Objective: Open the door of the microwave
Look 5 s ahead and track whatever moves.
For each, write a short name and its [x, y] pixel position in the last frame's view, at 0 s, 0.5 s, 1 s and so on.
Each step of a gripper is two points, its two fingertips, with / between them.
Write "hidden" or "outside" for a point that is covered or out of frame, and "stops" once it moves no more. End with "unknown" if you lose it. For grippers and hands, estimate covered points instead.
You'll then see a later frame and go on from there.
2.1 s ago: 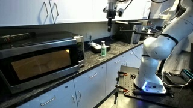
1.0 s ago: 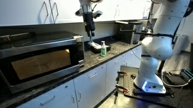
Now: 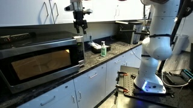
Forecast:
gripper: [78, 33]/[85, 34] [79, 34]/[85, 35] [78, 38]/[83, 39] [76, 38]/[82, 39] [72, 35]/[78, 35] [72, 38]/[77, 38] [69, 41]/[74, 41] [68, 42]/[74, 41] [71, 45]/[76, 43] [73, 45]/[77, 44] [76, 46]/[78, 45]

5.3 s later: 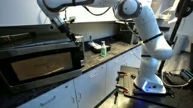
black and steel microwave door: [43, 66] [43, 66] [43, 65] [43, 65] [43, 65] [43, 67] [42, 68] [42, 70] [41, 71] stops
gripper: [76, 45]/[78, 45] [76, 44]/[77, 45] [76, 44]/[77, 45] [76, 44]/[77, 45] [75, 44]/[77, 45] [75, 46]/[76, 47] [76, 48]/[77, 50] [68, 51]/[70, 55] [57, 52]/[60, 58] [52, 51]/[56, 58] [55, 46]/[60, 53]

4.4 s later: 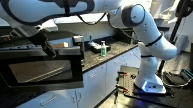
black and steel microwave door: [41, 71] [41, 72] [40, 72] [40, 72] [40, 72] [40, 73] [37, 77] [34, 81] [32, 83] stops
gripper: [53, 51]/[57, 59] [54, 48]/[59, 54] [58, 42]/[63, 48] [64, 38]/[67, 43] [68, 39]/[68, 41] [66, 48]/[66, 48] [62, 55]/[62, 56] [58, 63]/[58, 63] [57, 67]/[57, 67] [56, 66]/[56, 66] [51, 66]/[51, 66]

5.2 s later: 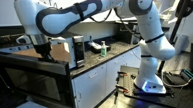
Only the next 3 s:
black and steel microwave door: [32, 83] [32, 83] [21, 89] [9, 90] [3, 91] [3, 92] [3, 92]
gripper: [51, 67]/[51, 68] [51, 68]/[51, 68] [46, 77]/[46, 77] [41, 88]/[41, 88] [54, 93]/[54, 93] [67, 95]/[67, 95] [79, 91]/[79, 91]

